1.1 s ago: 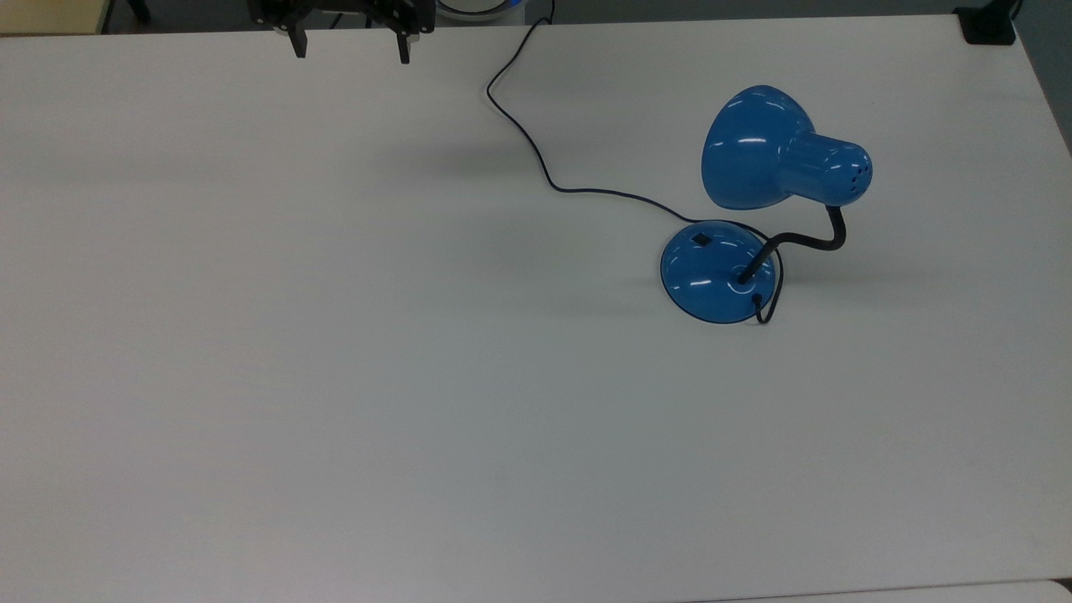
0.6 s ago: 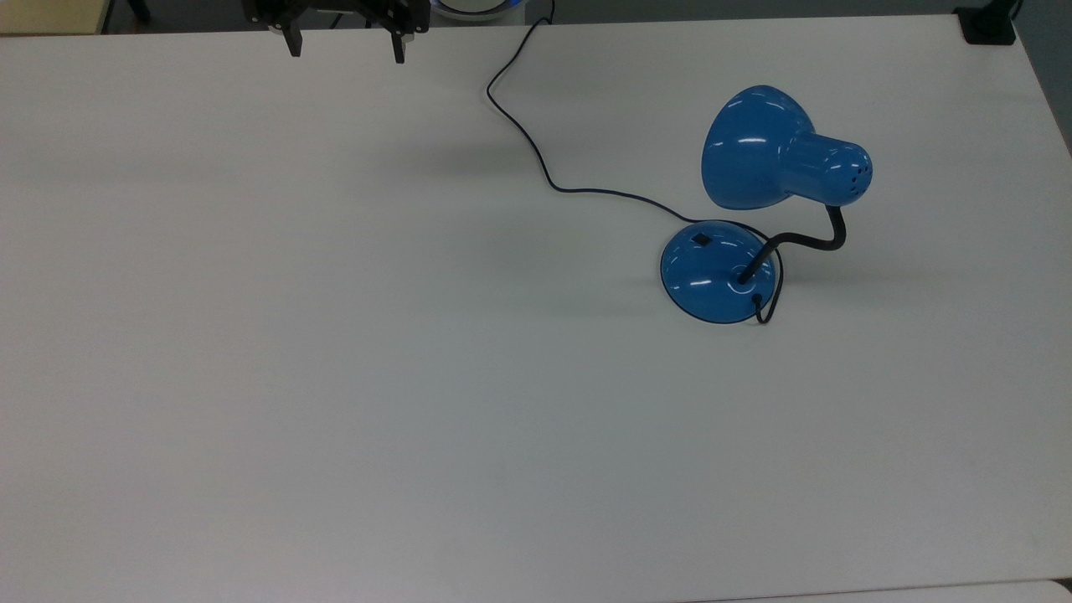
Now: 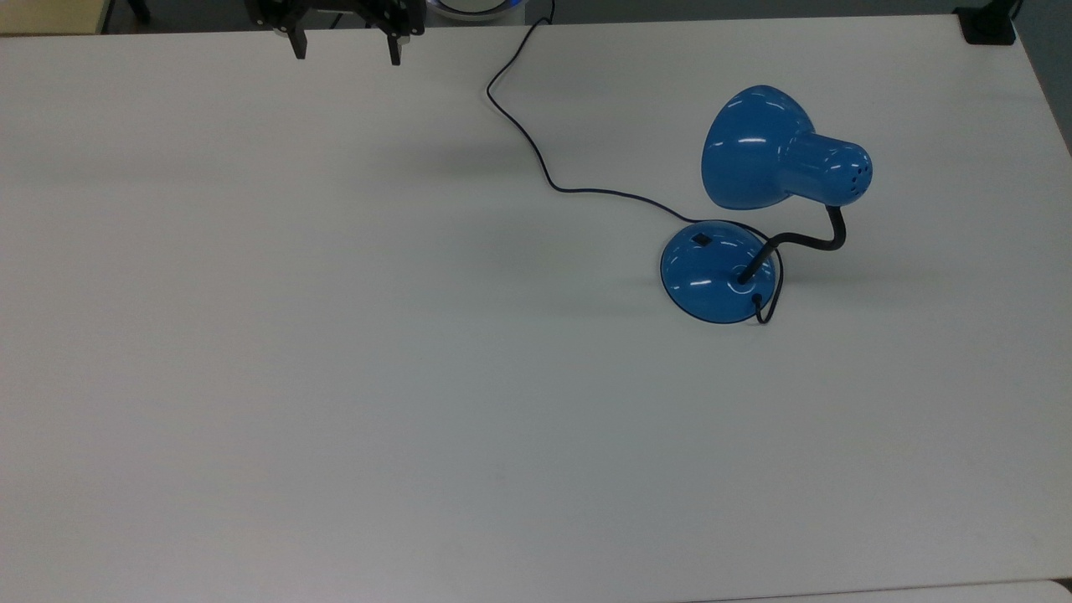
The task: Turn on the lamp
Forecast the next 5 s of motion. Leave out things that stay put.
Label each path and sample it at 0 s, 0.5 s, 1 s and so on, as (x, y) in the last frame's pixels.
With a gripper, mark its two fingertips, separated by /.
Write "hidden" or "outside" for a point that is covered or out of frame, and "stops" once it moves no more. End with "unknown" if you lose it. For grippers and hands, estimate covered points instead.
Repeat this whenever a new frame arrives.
gripper: (308, 51)/(392, 57) (348, 62)/(356, 62) (352, 64)/(353, 64) (366, 98)/(367, 98) (478, 148)/(479, 148) (586, 168)/(587, 168) (648, 197)/(648, 197) (684, 228)/(684, 227) (699, 233)/(700, 233) (704, 238)/(705, 238) (711, 247)/(712, 246)

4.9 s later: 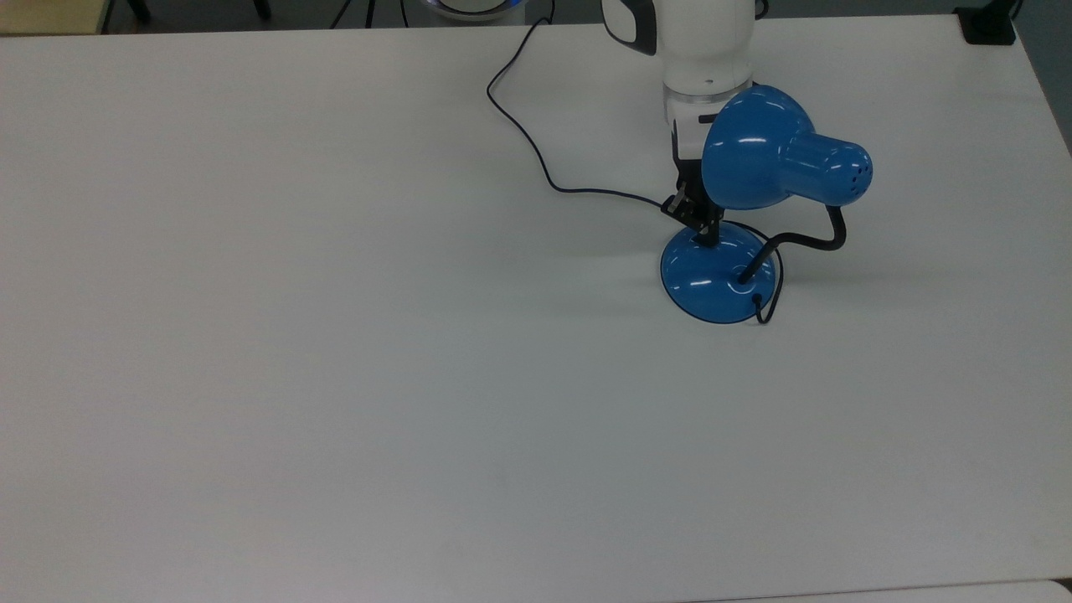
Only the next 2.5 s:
gripper: (711, 246)/(711, 245) (712, 248)/(712, 248) (692, 234)/(693, 234) (586, 189)/(587, 188) (486, 140)/(488, 140) (429, 72)/(453, 73)

